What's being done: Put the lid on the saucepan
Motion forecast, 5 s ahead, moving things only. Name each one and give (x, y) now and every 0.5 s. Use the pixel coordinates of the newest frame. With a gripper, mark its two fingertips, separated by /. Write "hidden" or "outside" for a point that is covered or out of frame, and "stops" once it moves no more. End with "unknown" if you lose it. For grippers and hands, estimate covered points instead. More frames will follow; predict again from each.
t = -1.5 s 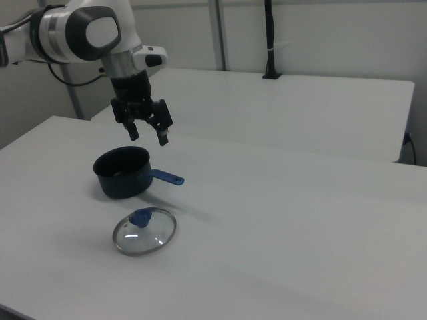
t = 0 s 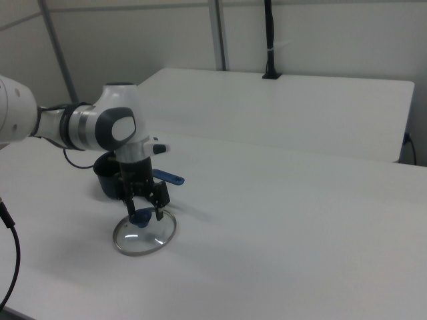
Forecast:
glass lid with blue knob: (145, 231) (142, 218) (140, 206) (137, 194) (129, 178) (123, 165) (121, 163) (120, 161) stops
robot gripper: (132, 214)/(159, 219) (130, 204)/(155, 208) (129, 194)/(150, 197) (127, 184)/(145, 186) (120, 167)/(134, 170) (114, 152)/(124, 156) (113, 149)/(121, 155) (112, 147)/(119, 154) (110, 143)/(118, 149) (104, 135)/(119, 143) (103, 131)/(124, 140)

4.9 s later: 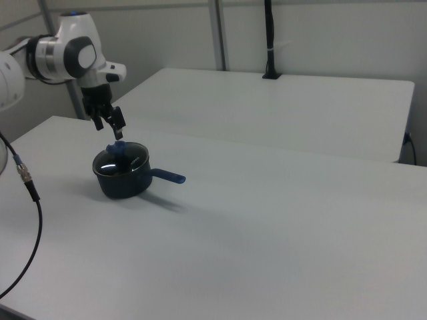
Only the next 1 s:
robot gripper: (99, 129)/(119, 138) (111, 137)/(135, 144) (117, 141)/(144, 147)

